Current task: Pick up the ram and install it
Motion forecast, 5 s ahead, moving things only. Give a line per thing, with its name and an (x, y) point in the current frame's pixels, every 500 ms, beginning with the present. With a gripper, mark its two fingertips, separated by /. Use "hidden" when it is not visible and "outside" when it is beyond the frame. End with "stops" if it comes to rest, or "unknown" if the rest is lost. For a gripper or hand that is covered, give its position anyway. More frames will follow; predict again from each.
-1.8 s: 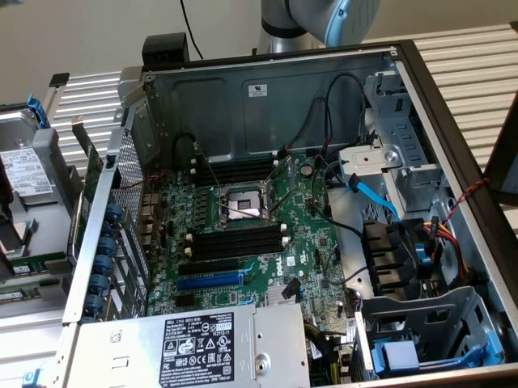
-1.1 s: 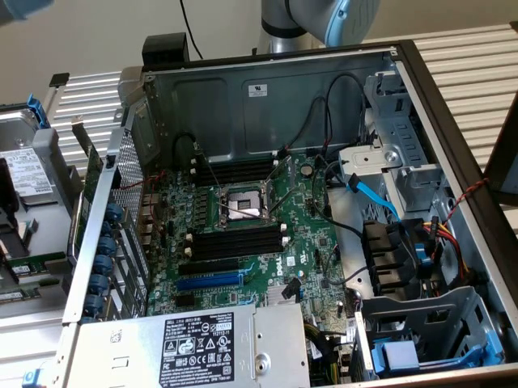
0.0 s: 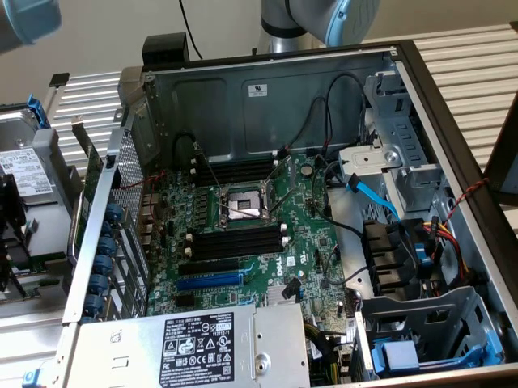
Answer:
green RAM stick: (13, 295) (13, 295) (13, 295) (13, 295) (12, 294) (10, 290) (7, 287) (4, 277) (1, 263) (0, 249) (0, 235)
black robot gripper: (27, 302)/(34, 270) (27, 303)/(36, 274) (28, 302)/(36, 278) (29, 299)/(34, 285) (29, 295)/(31, 287) (25, 291)/(28, 285) (22, 288)/(25, 282) (18, 278)/(21, 272) (11, 264)/(14, 258) (5, 252)/(7, 247) outside

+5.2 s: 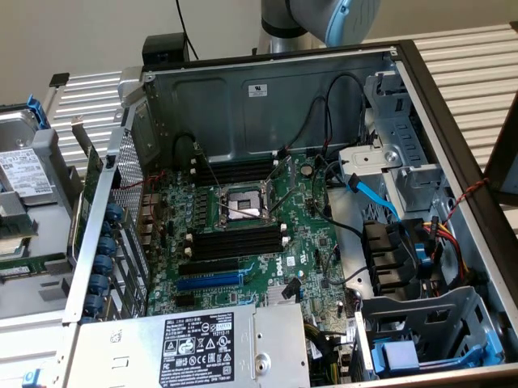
green RAM stick: (0, 229) (0, 210) (0, 190) (1, 170) (3, 152) (16, 139) (29, 130) (44, 126) (58, 122) (77, 118) (98, 113)
black robot gripper: outside outside (3, 189)/(6, 184) (10, 170)/(12, 165) (18, 152)/(20, 147) (30, 138)/(32, 133) (44, 129)/(45, 124) (58, 124)/(60, 120) (73, 120)/(74, 116) (92, 116)/(93, 111) (113, 111)/(115, 106)

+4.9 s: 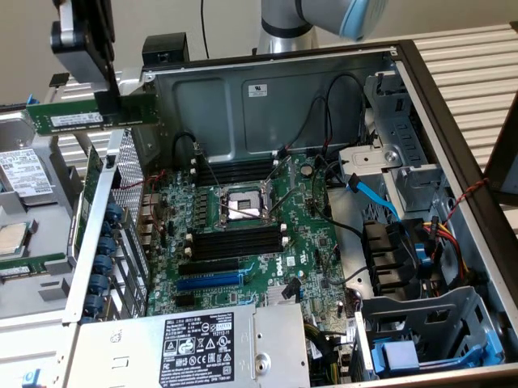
green RAM stick: (94, 114) (115, 110) (135, 107) (157, 104) (171, 102) (182, 100) (192, 98) (201, 98) (208, 102) (212, 104) (212, 105)
black robot gripper: (109, 112)/(111, 107) (131, 108)/(132, 103) (152, 104)/(153, 100) (173, 101)/(174, 97) (188, 99)/(189, 94) (198, 98)/(199, 93) (208, 96)/(209, 91) (217, 97)/(217, 92) (224, 99)/(224, 94) (228, 101)/(228, 97) (228, 103)/(228, 99)

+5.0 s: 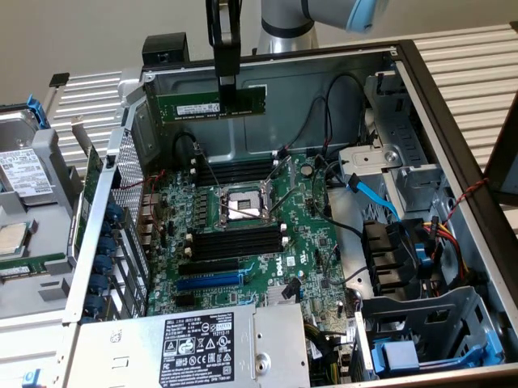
green RAM stick: (212, 105) (212, 105) (212, 105) (213, 112) (214, 117) (214, 121) (215, 124) (215, 128) (216, 132) (216, 138) (217, 143)
black robot gripper: (228, 103)/(228, 99) (228, 103)/(228, 99) (228, 103)/(228, 99) (229, 110)/(229, 105) (229, 115)/(229, 111) (230, 119)/(230, 114) (230, 123)/(230, 118) (230, 126)/(230, 121) (231, 131)/(231, 126) (231, 136)/(231, 131) (232, 142)/(232, 137)

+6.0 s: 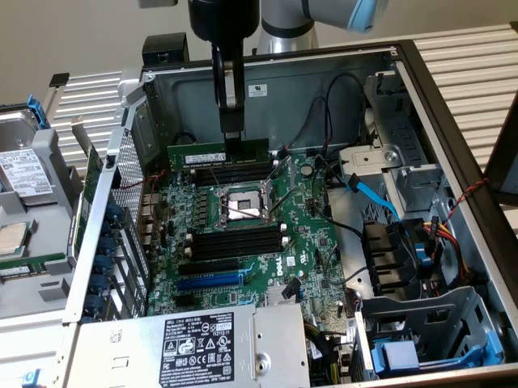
green RAM stick: (219, 154) (222, 161) (225, 168) (228, 175) (230, 182) (231, 189) (232, 196) (233, 203) (234, 210) (234, 216) (234, 220)
black robot gripper: (233, 153)/(233, 148) (236, 160)/(236, 155) (239, 167)/(239, 162) (242, 174)/(242, 169) (244, 181)/(244, 176) (246, 188)/(246, 183) (247, 195)/(247, 191) (248, 203)/(248, 198) (248, 210)/(248, 205) (248, 217)/(248, 212) (248, 220)/(248, 216)

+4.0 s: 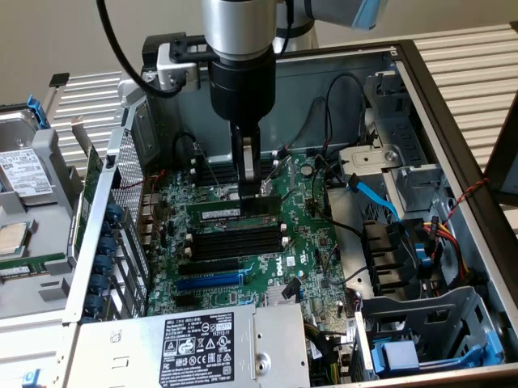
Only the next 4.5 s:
green RAM stick: (234, 210) (234, 216) (234, 220) (234, 221) (235, 223) (235, 225) (236, 226) (234, 229) stops
black robot gripper: (248, 210)/(248, 205) (248, 217)/(248, 212) (248, 220)/(248, 216) (248, 222)/(248, 217) (248, 224)/(248, 219) (249, 226)/(249, 221) (249, 227)/(249, 222) (248, 229)/(248, 225) stops

